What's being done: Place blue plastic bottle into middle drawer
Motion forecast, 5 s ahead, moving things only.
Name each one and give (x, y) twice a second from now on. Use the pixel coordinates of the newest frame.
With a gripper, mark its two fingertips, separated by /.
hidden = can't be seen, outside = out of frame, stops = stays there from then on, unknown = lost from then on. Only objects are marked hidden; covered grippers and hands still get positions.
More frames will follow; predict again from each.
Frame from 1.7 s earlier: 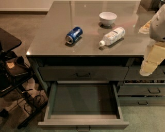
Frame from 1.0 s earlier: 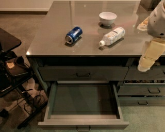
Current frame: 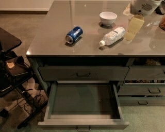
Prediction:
robot gripper with yellow fingers: (127, 42)/(124, 13) (123, 38)/(121, 10) (120, 38)/(120, 12) (116, 40)/(115, 17) (114, 40)/(113, 18) (114, 42)/(114, 21) (112, 44)/(113, 24) (111, 42)/(112, 26) (111, 40)/(112, 28) (112, 39)/(112, 28) (112, 37)/(113, 28)

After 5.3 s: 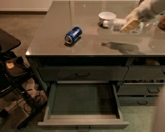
clear plastic bottle with white cap: (124, 26) (139, 14) (143, 4) (139, 13) (135, 22) (130, 51) (126, 64) (117, 74) (109, 83) (103, 91) (101, 95)
robot gripper with yellow fingers: (122, 30)/(124, 21) (135, 18)/(139, 9) (141, 5)/(144, 0) (136, 17)/(142, 7) (131, 29)/(139, 13) (126, 57)/(135, 42) (121, 68)/(130, 54) (113, 78)/(121, 65) (107, 87)/(114, 76) (101, 95)/(108, 85) (98, 98)/(105, 89)

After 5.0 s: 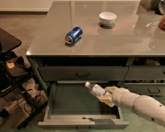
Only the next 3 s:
clear plastic bottle with white cap: (101, 95) (96, 97) (91, 99) (90, 101) (90, 102) (91, 101) (92, 101)
robot gripper with yellow fingers: (98, 98)/(105, 89) (94, 100)/(100, 91) (89, 102)/(94, 94) (88, 104)/(93, 96) (88, 104)/(94, 97) (89, 104)/(95, 97) (90, 104)/(96, 97)

